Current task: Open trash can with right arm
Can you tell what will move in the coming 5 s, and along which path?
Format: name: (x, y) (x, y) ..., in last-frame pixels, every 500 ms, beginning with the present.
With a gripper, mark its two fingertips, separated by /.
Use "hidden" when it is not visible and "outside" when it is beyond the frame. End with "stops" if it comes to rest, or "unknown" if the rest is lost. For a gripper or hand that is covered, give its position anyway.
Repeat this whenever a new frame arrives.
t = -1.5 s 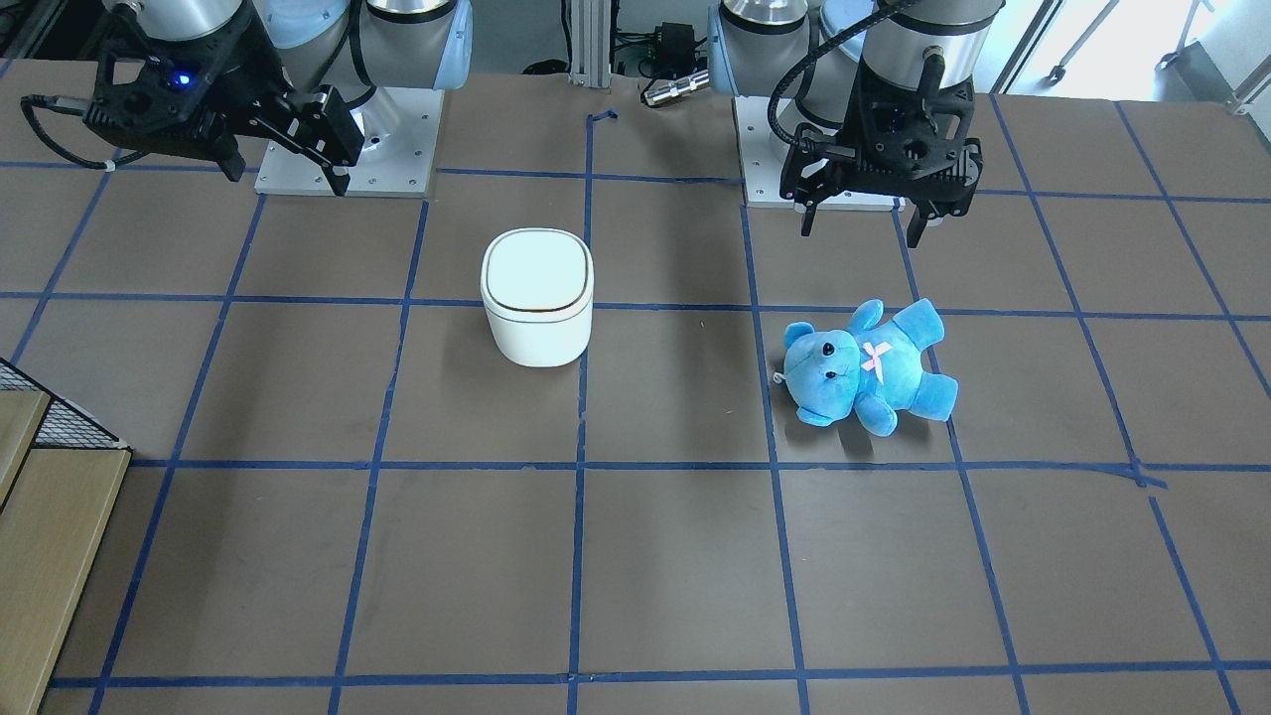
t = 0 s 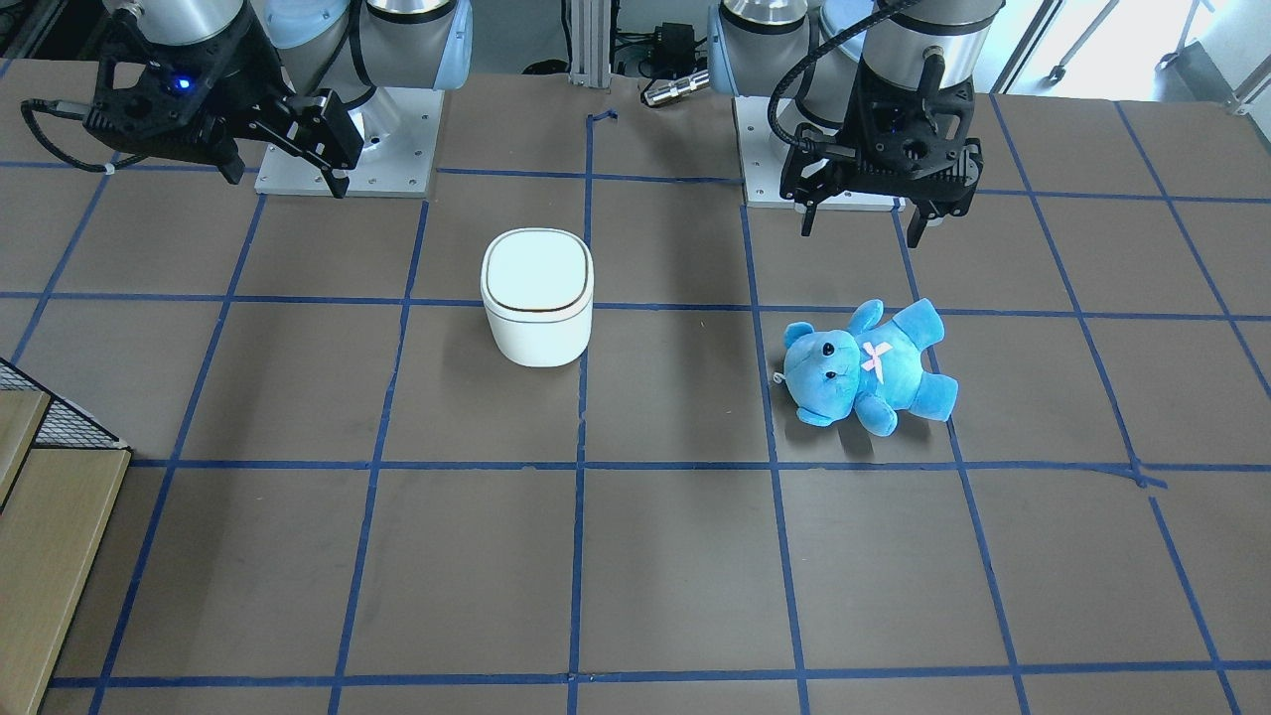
robot's right gripper: (338, 190)/(242, 175) (340, 190)/(245, 174) (342, 189)/(247, 174) (367, 190)/(282, 176) (391, 202)/(361, 199) (445, 238)/(436, 237) (485, 261)/(485, 261) (489, 269)/(488, 269) (489, 270)/(489, 270) (493, 272)/(493, 271) (505, 274)/(496, 273)

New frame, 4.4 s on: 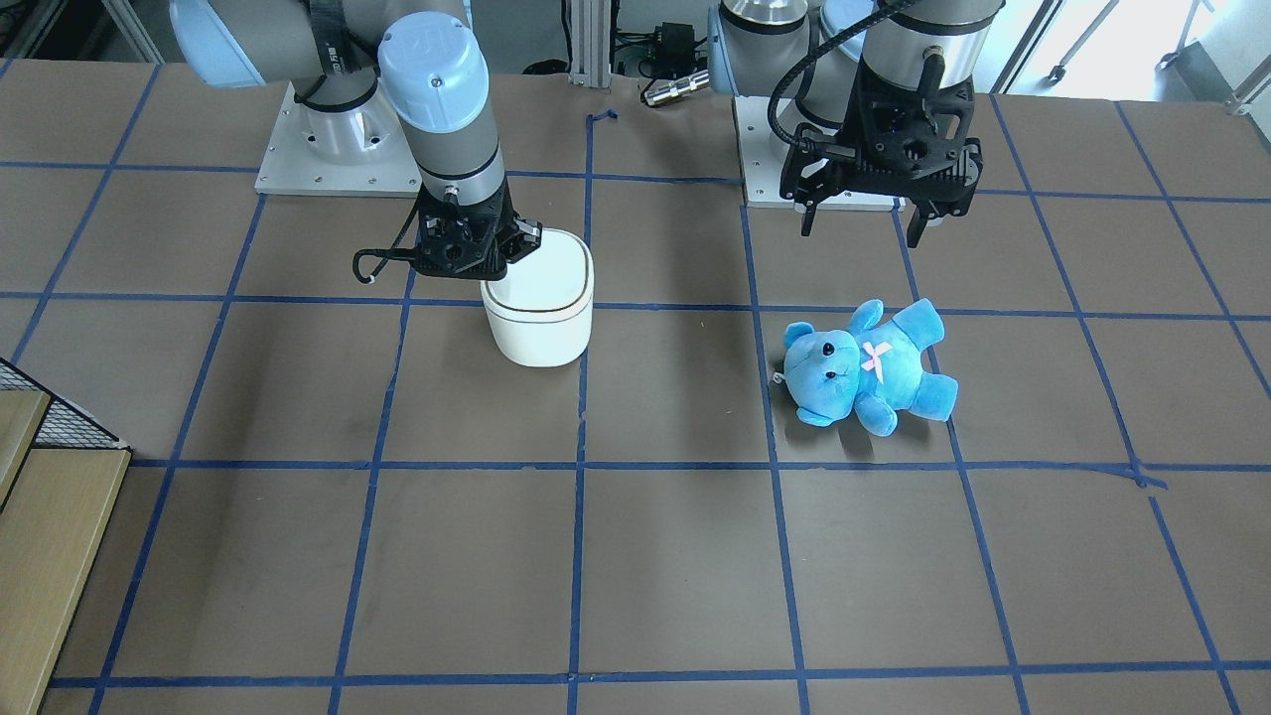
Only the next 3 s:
robot's right gripper: (491, 271)/(491, 271) (505, 274)/(497, 273) (512, 264)/(450, 259) (469, 256)/(379, 245) (390, 245)/(296, 235) (357, 231)/(262, 219) (350, 227)/(256, 214)

